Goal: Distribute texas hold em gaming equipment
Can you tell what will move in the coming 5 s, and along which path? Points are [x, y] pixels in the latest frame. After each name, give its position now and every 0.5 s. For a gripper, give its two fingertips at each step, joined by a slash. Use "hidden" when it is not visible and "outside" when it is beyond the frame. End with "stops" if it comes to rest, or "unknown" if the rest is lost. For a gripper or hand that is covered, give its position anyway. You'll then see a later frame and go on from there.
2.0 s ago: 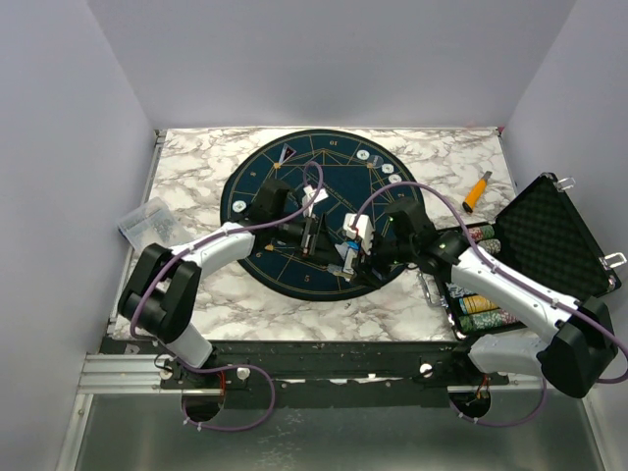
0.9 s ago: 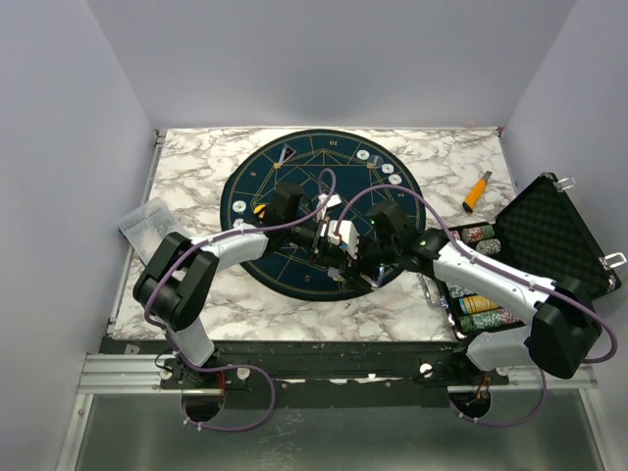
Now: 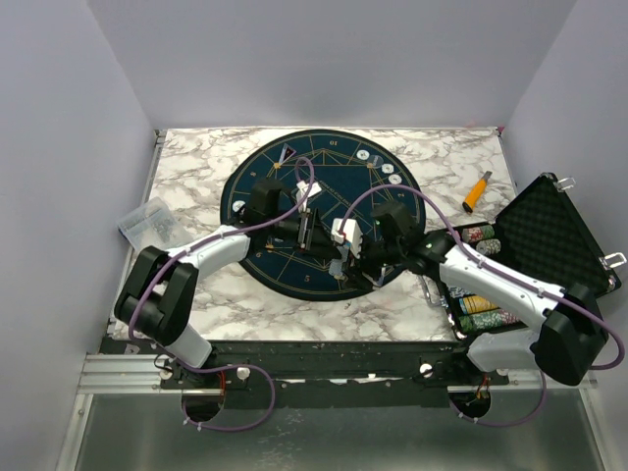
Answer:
left gripper: [341, 255]/[336, 260] [342, 261]/[336, 265] [341, 262]/[335, 265] [338, 261]/[333, 263] [338, 263]/[333, 265] [340, 260]/[334, 264] [343, 259]/[337, 264] [349, 266]/[343, 270] [340, 268]/[338, 270] [335, 266]/[333, 268] [329, 262]/[327, 264]

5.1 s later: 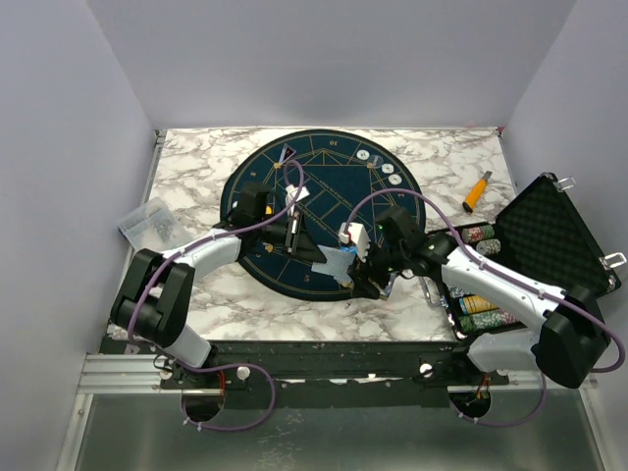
blue-backed playing card: [332, 262] [317, 248] [305, 237] [323, 269] [328, 274] stops
left gripper: [327, 261]/[325, 262] [311, 247]/[309, 249] [300, 237]/[298, 239] [318, 267]/[316, 269] [322, 271]/[320, 273] [315, 257]/[309, 264] [319, 250]/[313, 254] [343, 265]/[337, 268] [348, 268]/[343, 271] [342, 262]/[337, 265] [345, 264]/[340, 267]

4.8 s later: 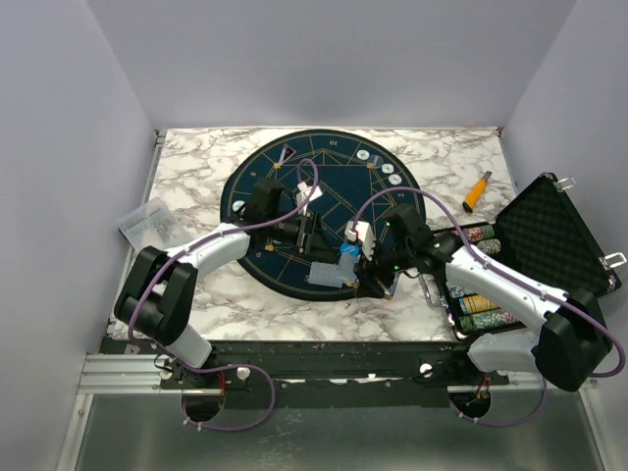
blue-backed playing card: [347, 267] [348, 268] [345, 265] [335, 258] [311, 232] [274, 189] [262, 182] [257, 187] [252, 186] [252, 191] hidden
left gripper: [339, 259]/[334, 262] [352, 270]/[347, 272] [344, 268]/[341, 270] [332, 261]/[330, 263] [309, 236]/[307, 238] [275, 192]/[273, 194] [262, 181]/[259, 183] [254, 179]/[249, 182] [244, 177]/[239, 180] [242, 172]/[233, 180] [289, 208]/[281, 214]

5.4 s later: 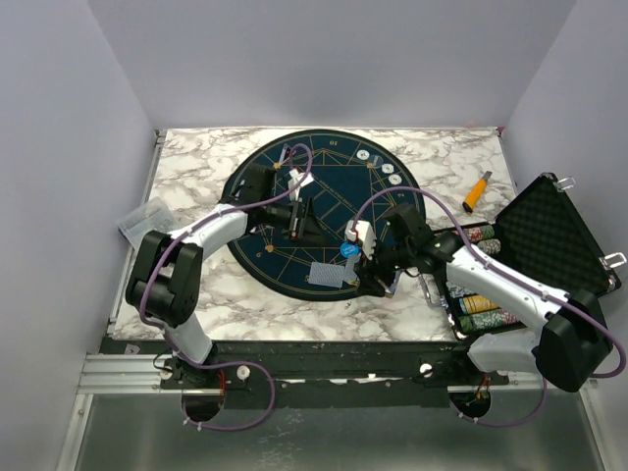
deck of playing cards: [352, 268] [352, 268] [352, 268] [352, 268] [354, 267] [355, 265] [357, 254] stops
blue-backed playing card: [352, 268] [352, 268] [351, 267] [350, 266] [341, 258] [326, 237] [337, 199] [374, 191] [391, 187] hidden [380, 207]
blue-backed playing card: hidden hidden hidden hidden hidden [355, 265] [357, 254] stops
left gripper: [327, 237]/[320, 242] [351, 261]/[346, 264] [351, 264]/[347, 267] [351, 266]/[349, 268] [341, 260]/[339, 262] [321, 238]/[319, 240] [333, 201]/[331, 203] [372, 192]/[370, 194] [389, 188]/[385, 193] [379, 188]/[366, 199] [362, 201]/[344, 215]
right gripper: [359, 259]/[353, 281] [360, 259]/[354, 281] [360, 259]/[354, 281] [360, 259]/[354, 281] [361, 258]/[355, 280] [362, 255]/[356, 277] [364, 245]/[358, 267] stops

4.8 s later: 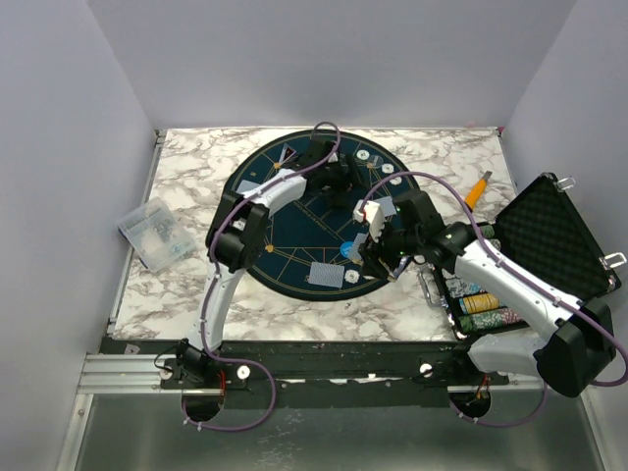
deck of playing cards: [358, 247] [357, 252] [356, 257] stops
blue-backed playing card: [358, 247] [357, 252] [355, 256] [355, 257] [354, 256] [352, 257] [345, 255] [325, 253] [316, 264] [315, 270] [313, 272]
left gripper: [365, 189]/[345, 205] [357, 219]/[342, 230] [348, 249]/[339, 254] [360, 263]/[354, 265] [350, 256]/[344, 258] [353, 256]/[350, 258] [340, 251]/[338, 253] [318, 247]/[316, 249] [309, 256]/[307, 258] [318, 254]/[314, 257] [329, 245]/[322, 251]
right gripper: [365, 239]/[359, 261] [365, 244]/[359, 265] [365, 248]/[359, 270] stops

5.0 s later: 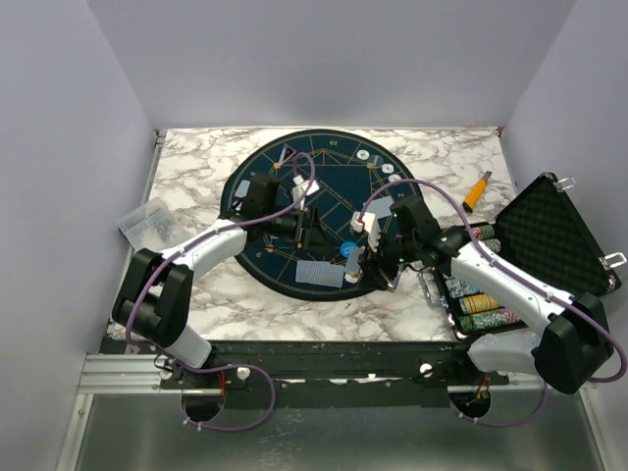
blue-backed playing card: [354, 260] [353, 260] [353, 259] [352, 258] [350, 256] [338, 248] [293, 211] [262, 187] [256, 185] [255, 186] [256, 190]
left gripper: [329, 245]/[322, 251] [337, 249]/[330, 255] [346, 253]/[338, 258] [351, 256]/[344, 260] [350, 258]/[348, 260] [335, 248]/[333, 250] [290, 211]/[288, 213] [261, 186]/[258, 188] [255, 182]/[253, 184] [251, 181]/[245, 184] [241, 173]/[230, 181]

